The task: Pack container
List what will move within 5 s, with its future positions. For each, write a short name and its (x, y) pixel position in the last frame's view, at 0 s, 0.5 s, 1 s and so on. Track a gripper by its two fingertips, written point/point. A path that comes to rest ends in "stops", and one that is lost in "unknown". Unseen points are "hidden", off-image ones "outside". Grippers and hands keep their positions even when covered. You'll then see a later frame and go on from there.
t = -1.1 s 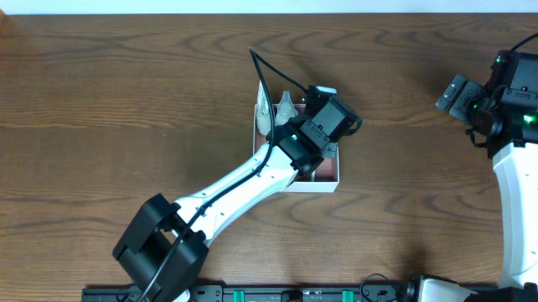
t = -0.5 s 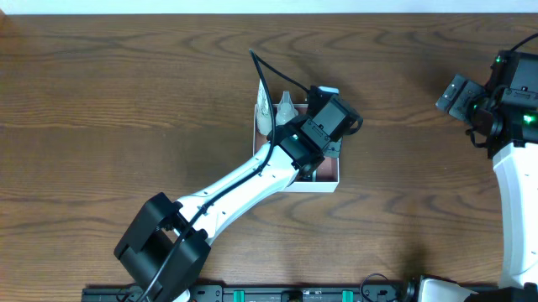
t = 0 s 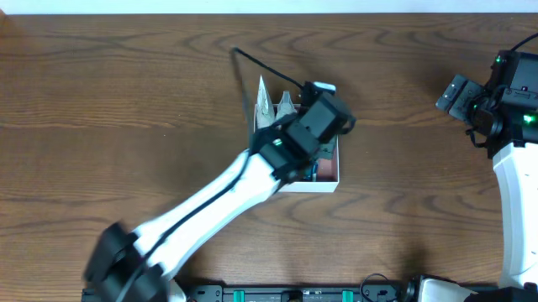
robot's left gripper: (310, 123)/(326, 127) (246, 123)/(298, 137) (153, 175)/(210, 186) (119, 152)/(168, 140) (139, 170)/(180, 162) (143, 173)/(183, 166) stops
robot's right gripper: (452, 91)/(495, 113) (452, 91)/(495, 113) (452, 91)/(495, 113) (452, 91)/(495, 113) (452, 91)/(495, 113) (452, 91)/(495, 113) (452, 91)/(495, 113) (452, 91)/(495, 113) (453, 83)/(505, 103) (454, 137)/(507, 149) (420, 148)/(466, 151)

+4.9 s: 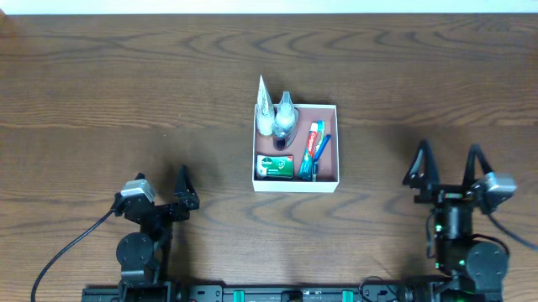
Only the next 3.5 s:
robot's right gripper: (426, 140)/(472, 144) (404, 159)/(450, 158) (391, 167)/(435, 166) stops

